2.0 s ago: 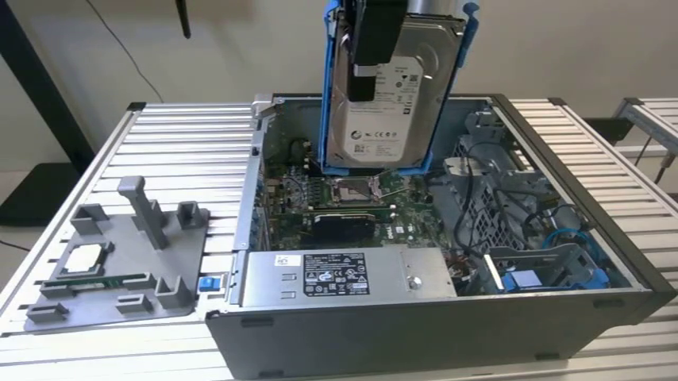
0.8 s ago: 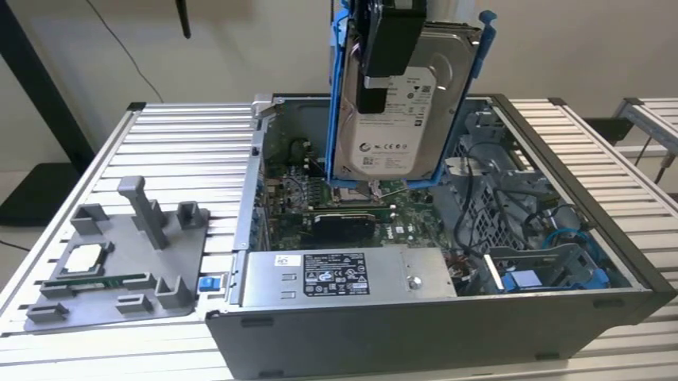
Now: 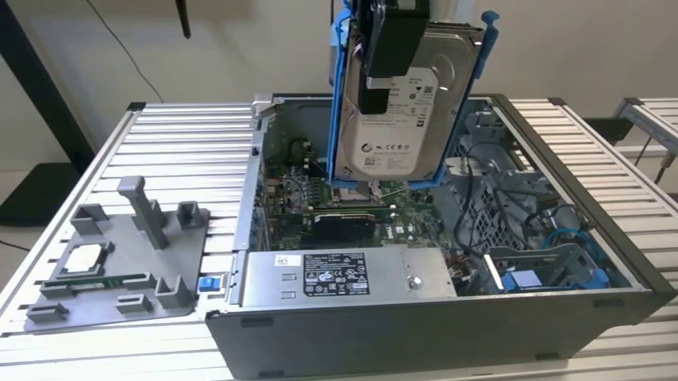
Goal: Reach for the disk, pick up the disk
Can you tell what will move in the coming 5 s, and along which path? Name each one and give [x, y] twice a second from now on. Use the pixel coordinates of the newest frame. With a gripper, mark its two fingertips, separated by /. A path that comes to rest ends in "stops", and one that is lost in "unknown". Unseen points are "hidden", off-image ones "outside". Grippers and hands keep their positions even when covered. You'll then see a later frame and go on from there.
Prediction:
hard disk in blue caddy: [403, 105] [408, 105] [418, 106] [434, 107] [446, 108] [458, 108] [466, 108] [478, 110] [495, 111] [506, 112] [516, 114]
gripper: [367, 105]/[367, 105] [372, 105]/[372, 105] [383, 106]/[383, 106] [396, 106]/[396, 106] [409, 106]/[409, 106] [421, 107]/[421, 107] [433, 107]/[433, 107] [446, 108]/[446, 108] [457, 109]/[457, 109] [468, 111]/[468, 111] [478, 112]/[478, 112]

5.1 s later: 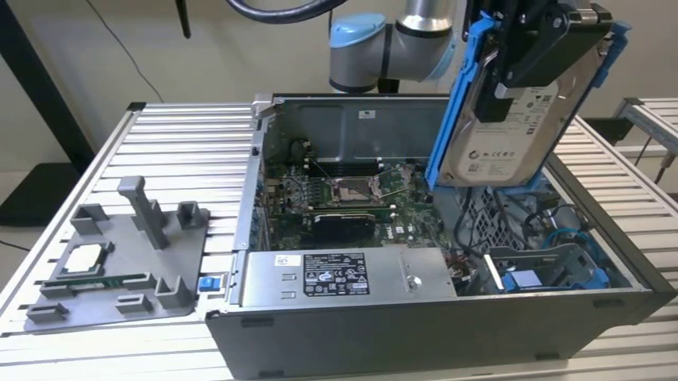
hard disk in blue caddy: [518, 114] [525, 116] [534, 119] [546, 121] [557, 124] [564, 126] [571, 128] [578, 131] [587, 135] [599, 142] [608, 150]
gripper: [480, 112]/[480, 112] [487, 113]/[487, 113] [495, 114]/[495, 114] [507, 116]/[507, 116] [517, 119]/[517, 119] [527, 121]/[527, 121] [534, 124]/[534, 124] [538, 126]/[538, 126] [546, 129]/[546, 129] [558, 134]/[558, 134] [566, 141]/[566, 141]

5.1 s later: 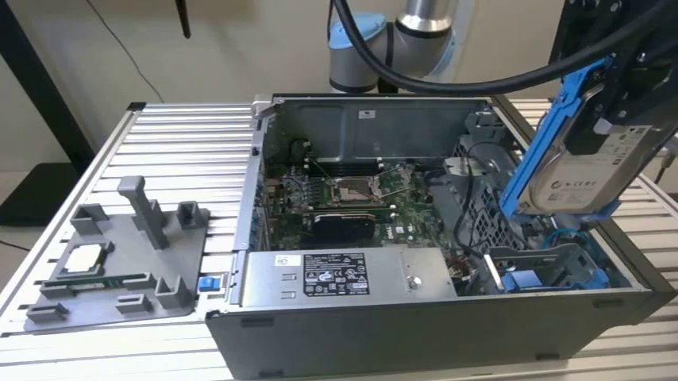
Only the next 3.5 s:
hard disk in blue caddy: [610, 151] [609, 158] [607, 165] [606, 172] [604, 179] [606, 184] [609, 188] [613, 192]
gripper: [567, 142]/[567, 142] [569, 151]/[569, 151] [568, 160]/[568, 160] [566, 167]/[566, 167] [563, 173]/[563, 173] [564, 175]/[564, 175] [569, 181]/[569, 181] [573, 185]/[573, 185]

